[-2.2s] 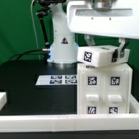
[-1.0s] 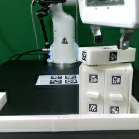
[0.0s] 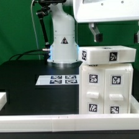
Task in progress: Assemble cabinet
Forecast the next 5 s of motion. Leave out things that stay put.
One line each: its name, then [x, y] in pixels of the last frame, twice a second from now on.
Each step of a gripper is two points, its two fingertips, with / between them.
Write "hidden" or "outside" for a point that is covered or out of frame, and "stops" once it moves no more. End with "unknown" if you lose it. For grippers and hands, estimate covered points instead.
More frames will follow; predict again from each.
white cabinet top block: [107, 55] [107, 55] [107, 55] [107, 55] [107, 55] [107, 55] [107, 55] [107, 55] [108, 55] [107, 55] [104, 56]
gripper: [100, 43]/[136, 42] [98, 46]/[134, 42] [101, 47]/[130, 41] [103, 48]/[120, 40] [111, 48]/[112, 41] [116, 50]/[105, 44] [115, 51]/[99, 44] [113, 55]/[97, 48] [109, 55]/[99, 50] [104, 56]/[101, 50] [96, 56]/[104, 50]

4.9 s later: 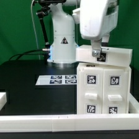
white cabinet top block: [104, 55] [105, 56] [106, 57] [105, 57] [104, 57] [105, 57] [108, 57] [111, 56] [110, 57] [108, 57] [108, 57]
white cabinet body with two doors: [104, 91] [104, 91] [104, 92] [104, 92] [105, 92] [106, 91] [108, 91] [109, 90] [108, 91] [107, 91] [107, 91]
gripper: [97, 56]/[103, 50] [93, 55]/[108, 51] [91, 54]/[112, 52] [91, 54]/[114, 53] [93, 54]/[117, 54] [98, 53]/[120, 55] [104, 53]/[120, 56] [111, 52]/[121, 56] [112, 50]/[122, 55] [113, 44]/[125, 47] [108, 44]/[134, 45]

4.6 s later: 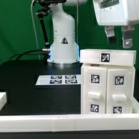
white cabinet top block: [108, 57] [108, 57] [108, 57] [108, 57] [108, 57] [108, 57] [108, 57] [108, 57] [108, 57] [109, 58] [111, 58]
gripper: [113, 44]/[126, 47] [107, 44]/[136, 44] [104, 46]/[138, 43] [103, 47]/[137, 43] [107, 49]/[132, 45] [110, 50]/[125, 45] [112, 54]/[115, 48] [107, 57]/[111, 52] [107, 56]/[111, 52] [103, 56]/[115, 52] [100, 56]/[120, 53]

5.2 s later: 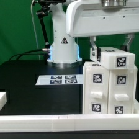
white cabinet top block: [112, 58] [110, 58] [109, 58] [112, 58] stops
gripper: [99, 55]/[122, 53] [98, 55]/[123, 54] [100, 55]/[123, 55] [104, 54]/[123, 55] [104, 54]/[118, 57] [102, 52]/[123, 54] [103, 47]/[128, 47] [104, 47]/[132, 46] [103, 46]/[134, 45] [98, 47]/[135, 43] [100, 48]/[133, 42]

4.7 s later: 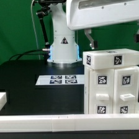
gripper: [98, 48]/[134, 43] [100, 49]/[131, 42] [105, 49]/[123, 44] [114, 51]/[114, 46] [122, 53]/[110, 48] [121, 58]/[103, 52] [115, 58]/[103, 54] [111, 59]/[107, 54] [105, 58]/[112, 55] [101, 57]/[117, 55] [100, 57]/[120, 55]

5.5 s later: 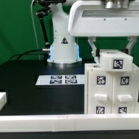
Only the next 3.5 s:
white cabinet top block: [114, 60] [110, 60] [110, 60] [112, 60] [112, 59] [110, 60] stops
gripper: [99, 56]/[123, 56] [101, 56]/[125, 56] [103, 55]/[124, 57] [107, 55]/[122, 58] [111, 55]/[117, 58] [114, 54]/[114, 59] [125, 47]/[127, 52] [130, 44]/[134, 49]

